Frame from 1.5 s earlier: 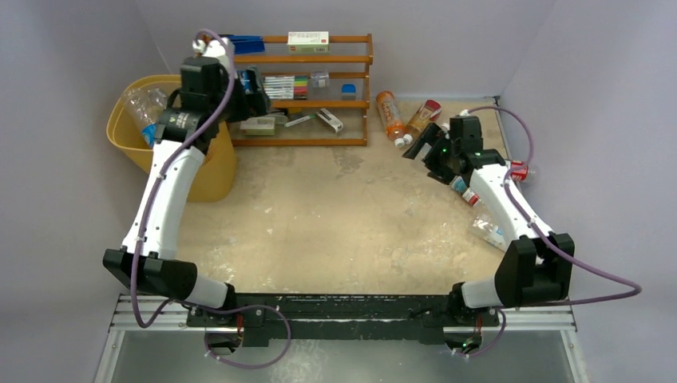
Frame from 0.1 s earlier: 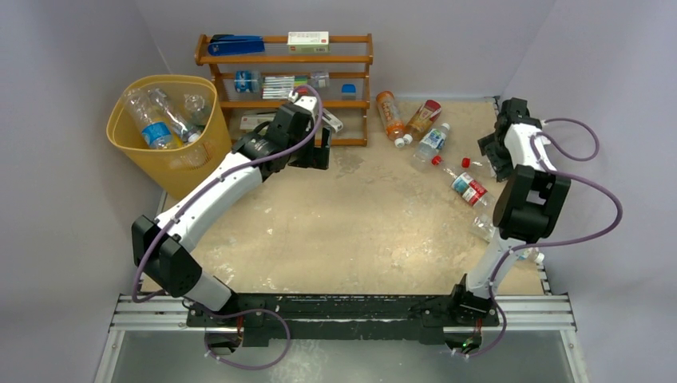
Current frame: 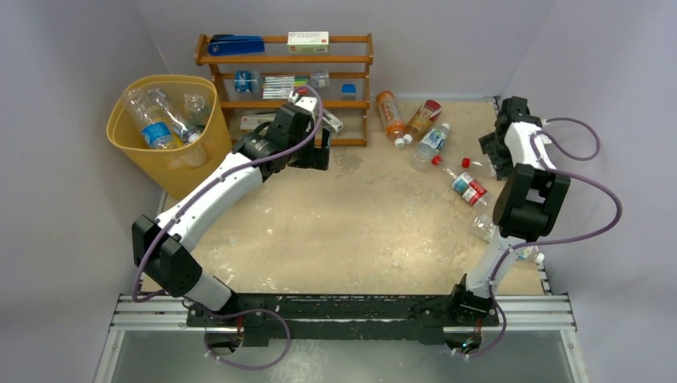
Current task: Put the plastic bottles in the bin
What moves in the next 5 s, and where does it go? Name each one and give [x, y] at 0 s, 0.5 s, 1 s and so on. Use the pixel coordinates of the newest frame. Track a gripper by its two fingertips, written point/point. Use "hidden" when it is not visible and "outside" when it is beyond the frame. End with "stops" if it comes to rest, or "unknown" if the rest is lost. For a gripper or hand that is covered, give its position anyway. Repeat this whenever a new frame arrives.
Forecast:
clear bottle with red label and red cap: [497, 167] [496, 160] [496, 152] [493, 143] [436, 115] [385, 136] [352, 149] [336, 142] [291, 109] [206, 68] [155, 89]
robot's left gripper: [297, 156]/[327, 161] [296, 162]/[326, 167] [295, 163]/[325, 169] [298, 164]/[328, 170] [319, 151]/[348, 152] [330, 143]/[352, 136] [334, 139]/[354, 132] [331, 140]/[346, 136] [279, 99]/[300, 95] [168, 50]/[196, 40] [122, 76]/[146, 63]
robot's right gripper: [487, 155]/[500, 179] [485, 160]/[496, 183] [484, 166]/[491, 177] [481, 142]/[489, 152] [425, 124]/[437, 128] [375, 156]/[384, 155] [346, 172]/[354, 168] [336, 171]/[346, 165] [339, 173]/[359, 164] [343, 182]/[365, 176] [339, 189]/[360, 186]

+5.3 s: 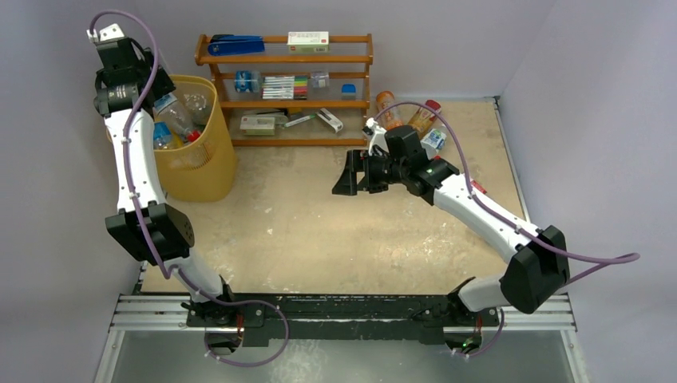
clear bottle with white label and white cap: [505, 239] [505, 239] [505, 239] [505, 239] [505, 239] [505, 239] [504, 238] [503, 236] [501, 229] [487, 218] [464, 195]
robot's left gripper: [140, 97]/[164, 84] [146, 101]/[176, 85] [183, 85]/[212, 70] [264, 109]/[294, 104] [308, 172]/[336, 175] [307, 175]/[336, 180] [304, 178]/[333, 184] [306, 181]/[335, 188] [306, 182]/[335, 189] [309, 183]/[338, 190] [323, 180]/[351, 185]
robot's right gripper: [333, 191]/[355, 188] [331, 192]/[353, 189] [337, 180]/[363, 179] [407, 165]/[435, 178] [457, 186]/[479, 212] [487, 212]/[491, 241] [501, 216]/[500, 244] [499, 223]/[500, 248] [495, 229]/[497, 245] [470, 221]/[475, 237] [453, 184]/[466, 198]

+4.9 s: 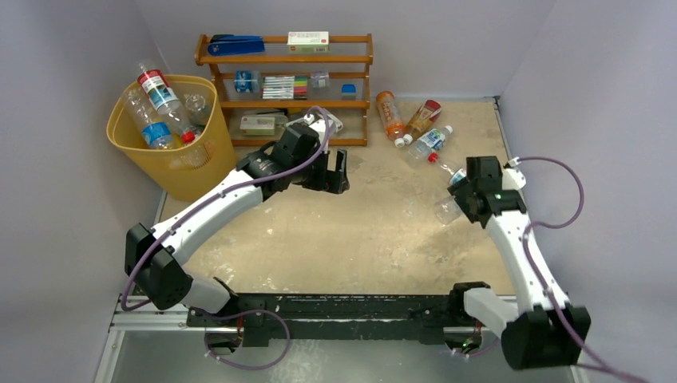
clear bottle with white label and white cap: [469, 198] [434, 178] [404, 176] [381, 172] [367, 170] [346, 151] [324, 126] [232, 83] [148, 96] [145, 115] [150, 120]
robot's left gripper: [320, 180]/[348, 186] [338, 173]/[365, 173] [348, 161]/[370, 153] [353, 161]/[372, 150] [351, 159]/[370, 148] [350, 158]/[362, 152] [310, 115]/[323, 110] [201, 62]/[217, 53] [113, 79]/[130, 66] [120, 110]/[137, 99] [121, 110]/[141, 96]
robot's right gripper: [456, 192]/[468, 208] [419, 174]/[434, 178] [390, 187]/[403, 182] [370, 183]/[384, 177] [353, 182]/[367, 176] [350, 182]/[365, 177] [354, 186]/[377, 175] [354, 197]/[377, 187] [350, 201]/[373, 193] [343, 205]/[365, 197] [341, 206]/[362, 198]

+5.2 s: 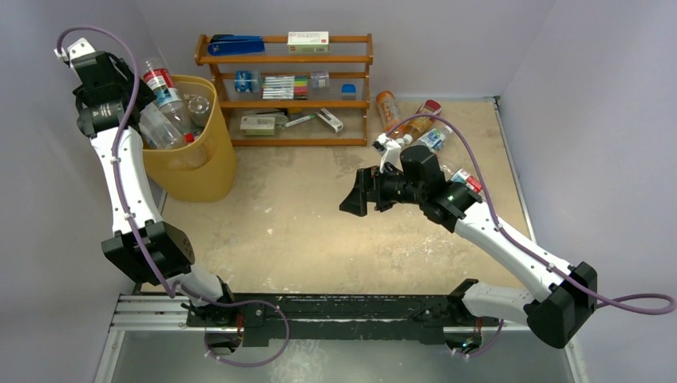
clear bottle with white label and white cap: [151, 122] [150, 122] [150, 123] [146, 130] [142, 130] [140, 132] [139, 133] [139, 133] [139, 134] [139, 135] [149, 137]
robot's left gripper: [121, 109]/[143, 93] [121, 110]/[146, 90] [126, 116]/[151, 92] [128, 108]/[151, 82] [118, 121]/[141, 93] [177, 111]/[199, 89] [197, 93]/[224, 82] [209, 103]/[222, 99] [205, 119]/[220, 114] [213, 119]/[220, 118] [217, 118]/[219, 117]
robot's right gripper: [340, 206]/[362, 198] [340, 205]/[362, 197] [325, 177]/[348, 171] [323, 142]/[351, 138] [276, 117]/[299, 112] [261, 134]/[281, 132] [298, 159]/[319, 154] [303, 171]/[325, 167] [304, 174]/[326, 170] stops

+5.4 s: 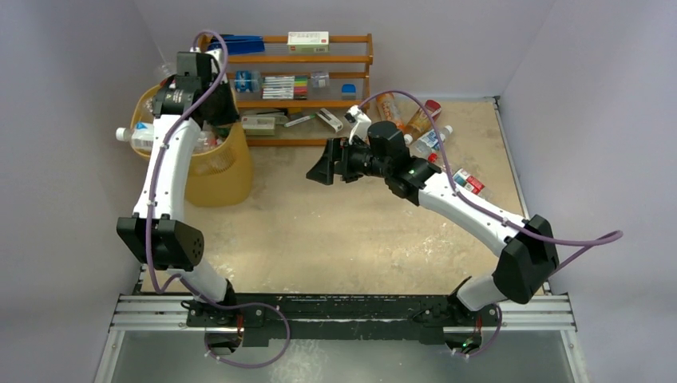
clear bottle with red label and red cap: [186, 102] [242, 103] [254, 103] [258, 102] [262, 102] stops
clear bottle with white label and white cap: [162, 139] [217, 131] [224, 124] [228, 127] [232, 131] [237, 135] stops
clear bottle with red label and red cap: [462, 181] [462, 181] [462, 181] [462, 181] [462, 181] [462, 181] [462, 181] [462, 181] [460, 182] [453, 185] [438, 186]
yellow plastic bin: [195, 143] [244, 142] [251, 142] [254, 142] stops
robot's left gripper: [240, 119]/[242, 119] [291, 131]/[306, 131] [293, 136]/[295, 136] [285, 124]/[287, 125] [300, 134]/[316, 136] [302, 100]/[322, 101] [294, 95]/[321, 96] [304, 116]/[330, 117] [327, 141]/[353, 146] [338, 173]/[363, 178] [345, 181]/[369, 185]
robot's right gripper: [308, 174]/[329, 169] [320, 169]/[342, 165] [323, 173]/[345, 169] [323, 175]/[346, 171] [328, 180]/[351, 176] [330, 180]/[354, 176] [387, 152]/[413, 159] [455, 155]/[481, 171] [479, 165]/[501, 184] [457, 179]/[475, 194] [426, 185]/[443, 195]

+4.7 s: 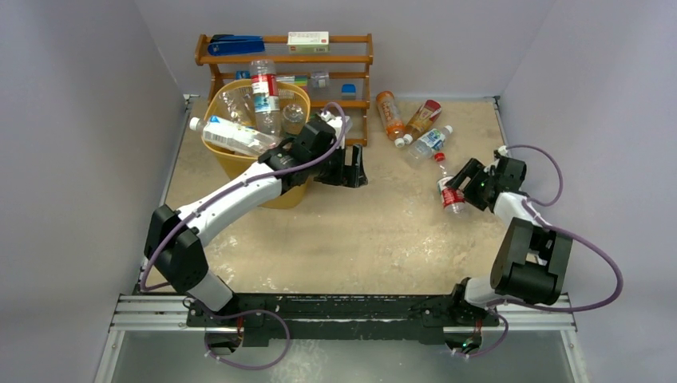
clear bottle with red label and red cap: [450, 186] [431, 185] [427, 181] [425, 178] [426, 187] [387, 206] [340, 211] [311, 214] [325, 217] [334, 219] [340, 207]
robot's left gripper: [341, 178]/[367, 181] [347, 184]/[372, 188] [354, 190]/[378, 194] [356, 190]/[380, 194] [356, 191]/[381, 196] [360, 195]/[386, 198] [350, 201]/[377, 202] [327, 200]/[355, 202] [304, 205]/[334, 211] [319, 227]/[346, 237] [324, 230]/[342, 237]
robot's right gripper: [446, 183]/[463, 196] [415, 190]/[431, 198] [411, 190]/[432, 202] [419, 164]/[440, 178] [417, 180]/[431, 189] [379, 200]/[400, 209] [386, 193]/[409, 204] [386, 191]/[409, 201] [383, 192]/[406, 201] [383, 196]/[405, 205] [384, 199]/[405, 207]

